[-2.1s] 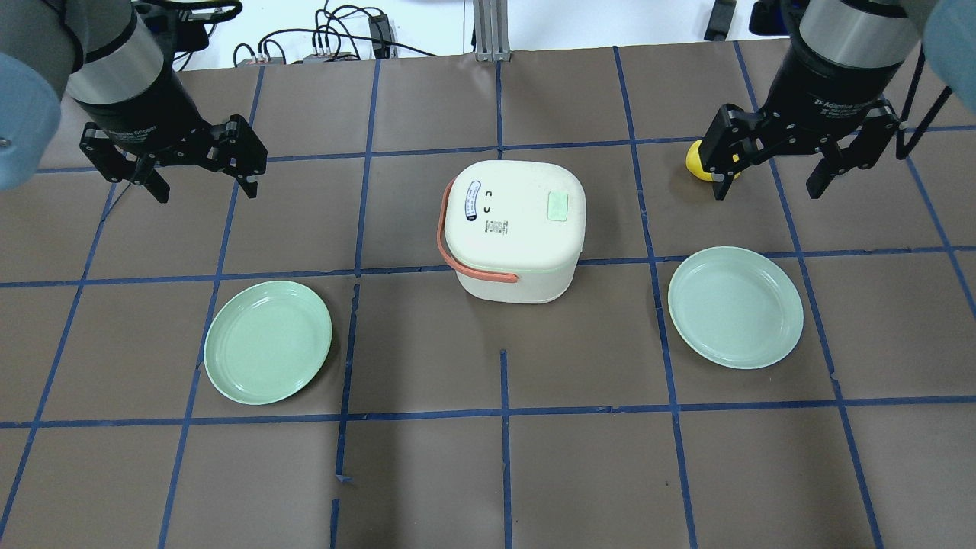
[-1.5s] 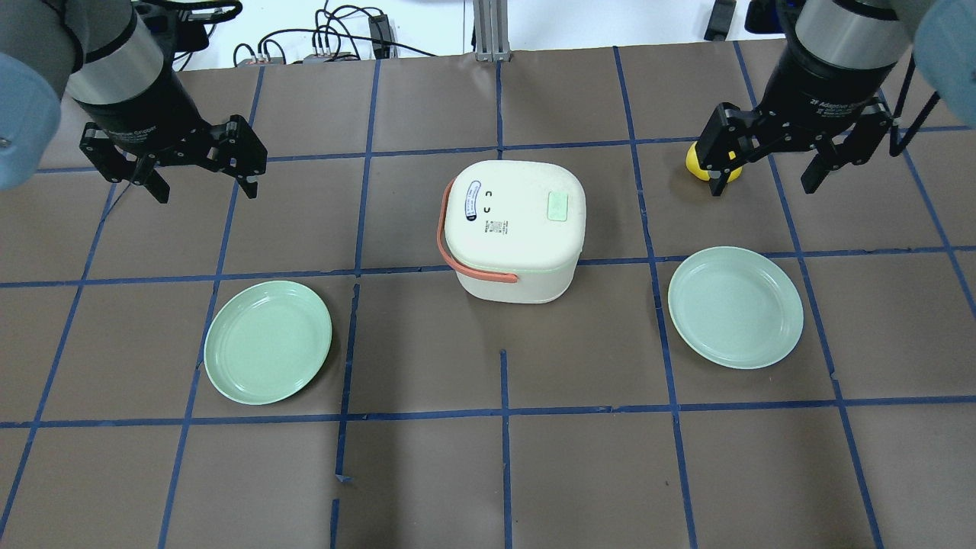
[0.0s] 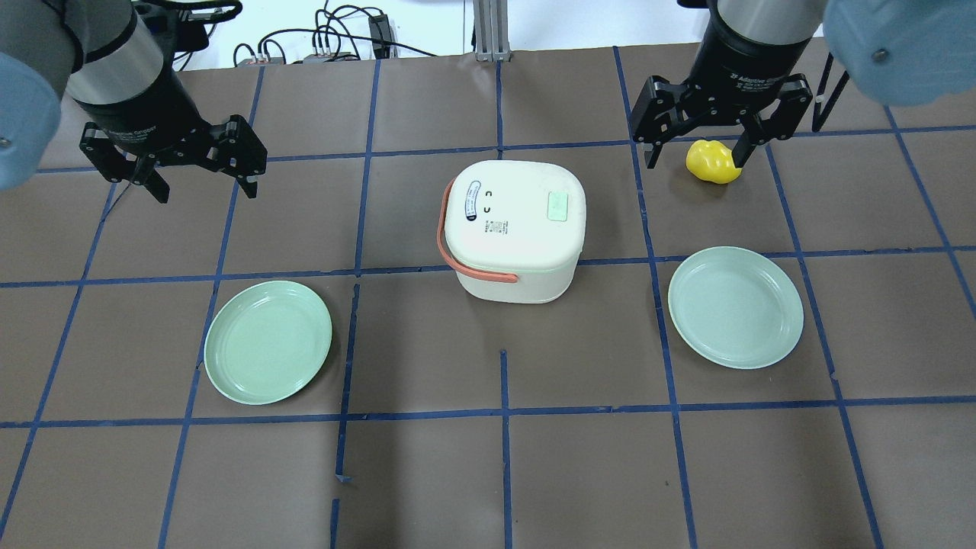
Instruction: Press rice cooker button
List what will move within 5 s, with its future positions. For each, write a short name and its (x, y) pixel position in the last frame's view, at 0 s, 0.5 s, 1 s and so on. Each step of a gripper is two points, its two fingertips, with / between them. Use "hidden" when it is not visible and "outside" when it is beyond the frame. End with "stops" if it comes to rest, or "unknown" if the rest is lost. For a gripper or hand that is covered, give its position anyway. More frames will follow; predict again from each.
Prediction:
robot's right gripper: (653, 162)/(733, 161) (657, 176)/(738, 175) (658, 184)/(739, 183) (656, 185)/(737, 184) (654, 184)/(735, 185) (648, 165)/(730, 168) (570, 148)/(639, 150) (541, 178)/(573, 179) (569, 187)/(569, 187) stops

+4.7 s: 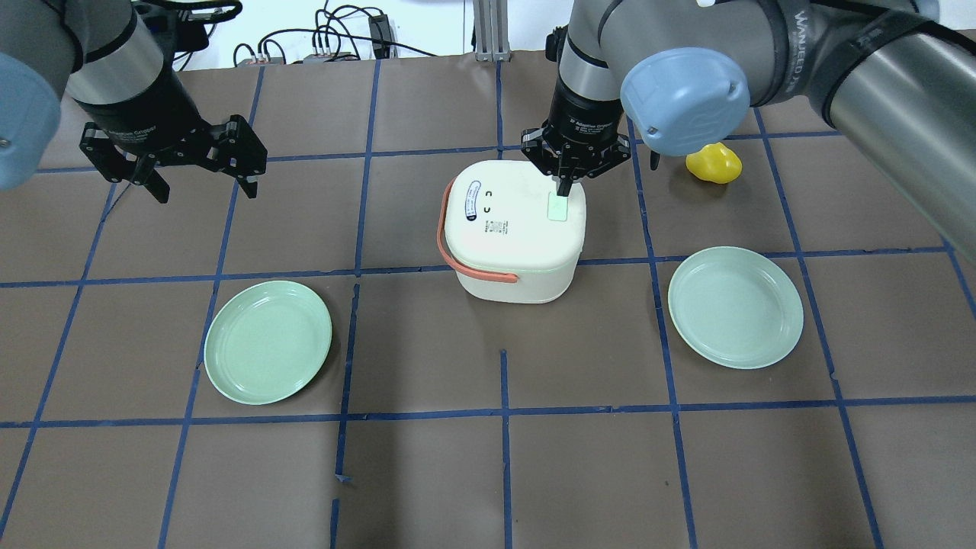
robot's right gripper: (564, 189)/(565, 189) (563, 190)/(563, 190) (561, 190)/(562, 190) (560, 196)/(560, 196) (560, 195)/(560, 195) (560, 170)/(566, 170) (555, 144)/(585, 147) (563, 181)/(573, 181) (562, 195)/(568, 195) stops

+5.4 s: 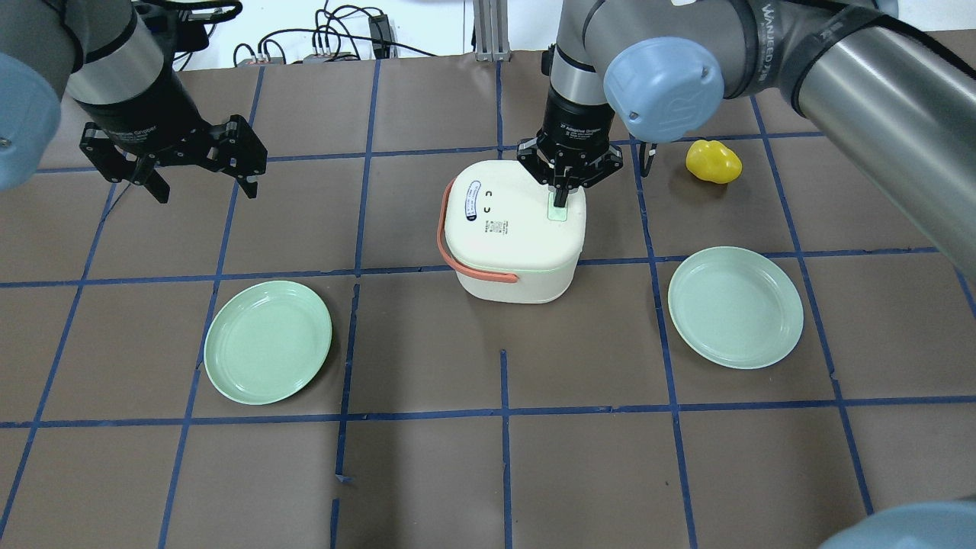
white rice cooker lid: (515, 215) (515, 215) (511, 198) (455, 169) (447, 168) stops
robot's right gripper: (560, 200)/(562, 200) (559, 202)/(561, 202) (557, 164)/(572, 166) (593, 88)/(664, 90) (672, 136)/(753, 134) (689, 154)/(769, 153) (689, 144)/(770, 143) (685, 144)/(765, 143) stops

